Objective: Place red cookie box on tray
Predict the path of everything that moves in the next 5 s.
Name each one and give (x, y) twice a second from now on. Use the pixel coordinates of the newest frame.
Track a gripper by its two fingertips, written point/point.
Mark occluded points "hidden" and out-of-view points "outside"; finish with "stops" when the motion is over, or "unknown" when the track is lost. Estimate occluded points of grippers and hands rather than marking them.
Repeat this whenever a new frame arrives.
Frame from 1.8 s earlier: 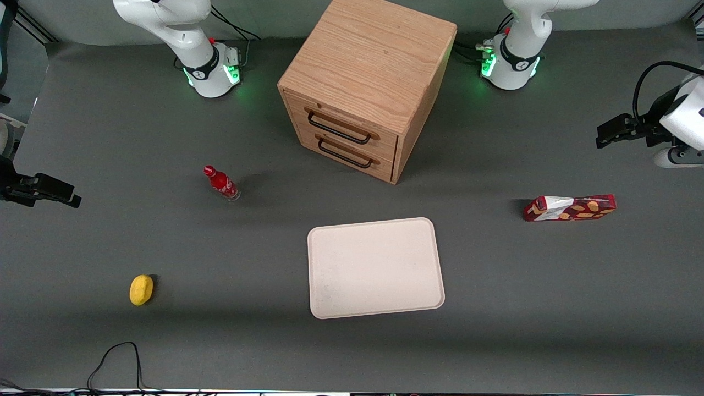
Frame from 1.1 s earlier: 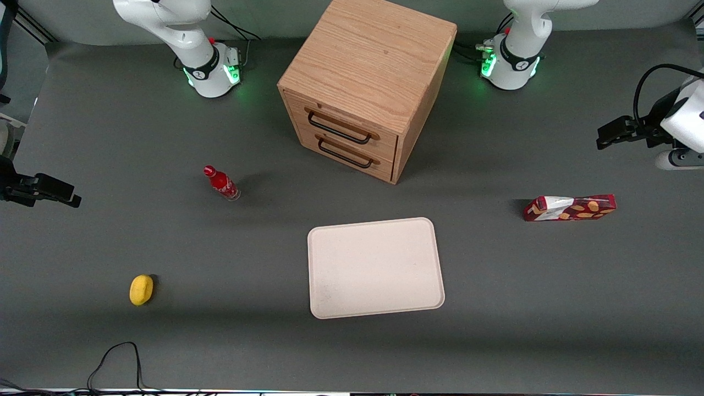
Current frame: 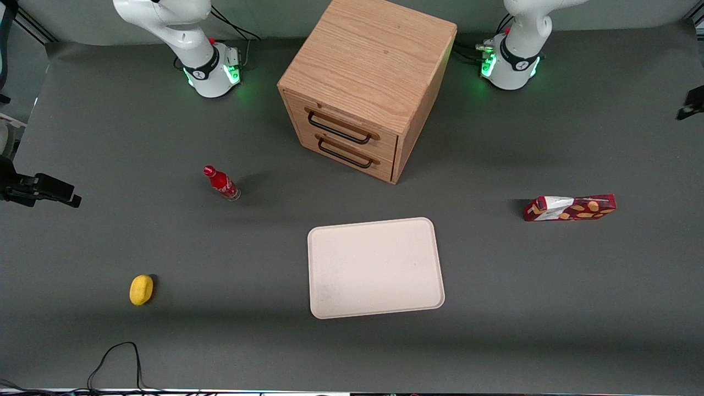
red cookie box: (570, 208) (570, 208) (570, 208) (570, 208) (570, 208) (570, 208) (570, 208) (570, 208) (571, 208) (582, 198) (611, 172)
gripper: (680, 116)/outside outside (663, 127)/(695, 160) (625, 140)/(645, 174) (598, 167)/(611, 199) (577, 184)/(589, 214) (569, 189)/(580, 217) (570, 197)/(578, 215) (573, 206)/(573, 207) (583, 197)/(583, 198) (631, 163)/(631, 164)

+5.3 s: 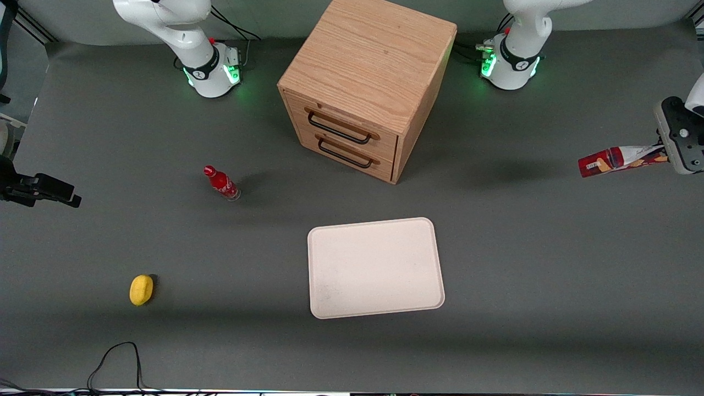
red cookie box: (631, 158) (582, 168) (495, 200) (442, 231) (425, 249) (424, 259) stops
gripper: (652, 150)/(652, 151) (608, 154)/(609, 156) (501, 180)/(502, 181) (446, 235)/(447, 235) (420, 248)/(421, 248) (422, 258)/(423, 258) (420, 258)/(421, 258) (418, 259)/(424, 258) (410, 262)/(441, 259) (439, 246)/(476, 244) (528, 179)/(570, 177)

